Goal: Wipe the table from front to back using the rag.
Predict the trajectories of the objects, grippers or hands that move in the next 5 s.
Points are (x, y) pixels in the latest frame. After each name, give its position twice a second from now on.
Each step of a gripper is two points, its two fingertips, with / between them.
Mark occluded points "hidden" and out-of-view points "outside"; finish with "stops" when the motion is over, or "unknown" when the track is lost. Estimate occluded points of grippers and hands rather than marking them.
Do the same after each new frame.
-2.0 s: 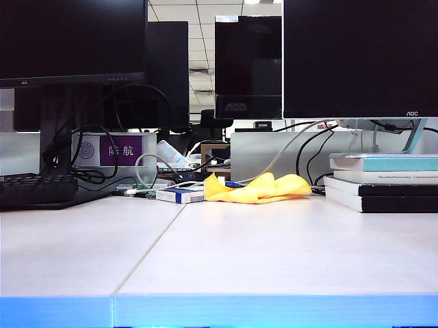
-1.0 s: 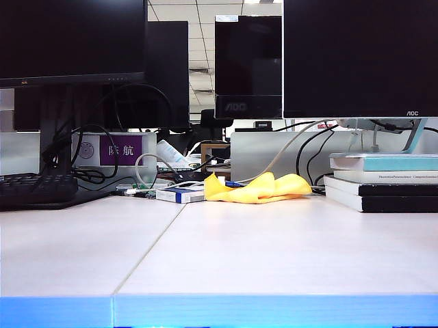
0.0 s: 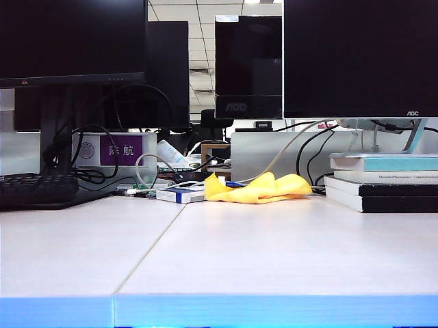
robot's right gripper: outside outside (283, 90)/(285, 90) (256, 147)/(261, 147) (248, 172)/(267, 169) (242, 185)/(260, 182) (256, 194)/(258, 194) (257, 192)/(258, 191) (254, 198)/(255, 197) (248, 199)/(250, 199) (252, 201)/(253, 201)

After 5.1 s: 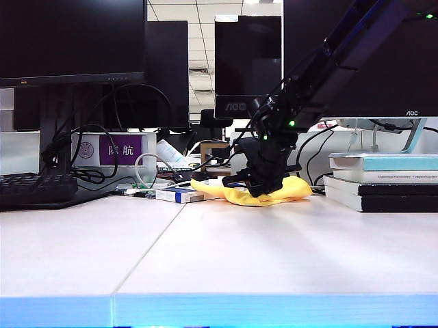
yellow rag: (255, 192) (262, 193) (263, 195) (265, 198) (267, 201) (270, 204) (277, 208) (285, 214) (298, 224) (312, 236) (314, 250)
robot's right gripper: (253, 202)/(254, 201) (259, 204)/(260, 204) (257, 208)/(259, 207) (261, 210)/(263, 210) (264, 215)/(266, 214) (271, 217)/(273, 217) (281, 221)/(283, 221) (289, 231)/(291, 231) (315, 245)/(317, 244) (322, 264)/(324, 264) (339, 286)/(341, 286)

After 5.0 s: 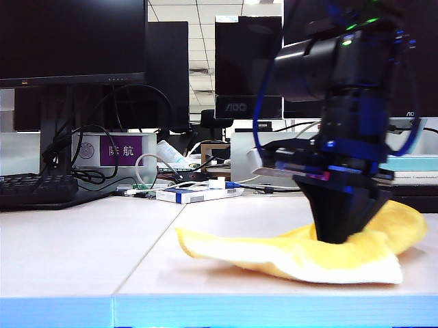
yellow rag: (313, 249) (337, 272) (335, 274) (317, 250) (322, 241) (311, 216) (308, 198) (309, 182) (307, 180) (305, 187) (320, 242)
robot's left gripper: outside outside outside outside outside outside outside outside (180, 37)/(182, 29) (221, 61)/(226, 41) (256, 78)/(264, 64)
robot's right gripper: (338, 285)/(341, 285) (381, 307)/(384, 306) (366, 301)/(369, 301) (322, 262)/(325, 262) (300, 219)/(335, 221) (294, 144)/(313, 148) (293, 118)/(316, 124) (296, 93)/(306, 97) (305, 95)/(307, 96) (295, 70)/(302, 74) (293, 67)/(300, 71)

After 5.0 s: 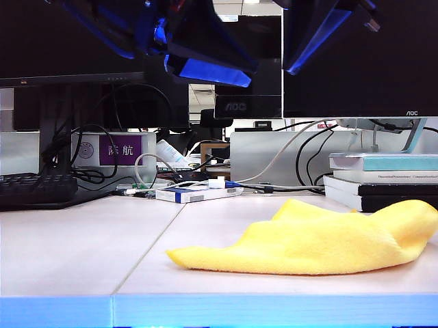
robot's left gripper: (257, 78)/(264, 64) (242, 15)/(242, 14) outside outside outside outside (45, 96)/(46, 96) outside outside stops
robot's right gripper: (293, 67)/(300, 71) outside outside outside outside outside outside outside outside outside outside

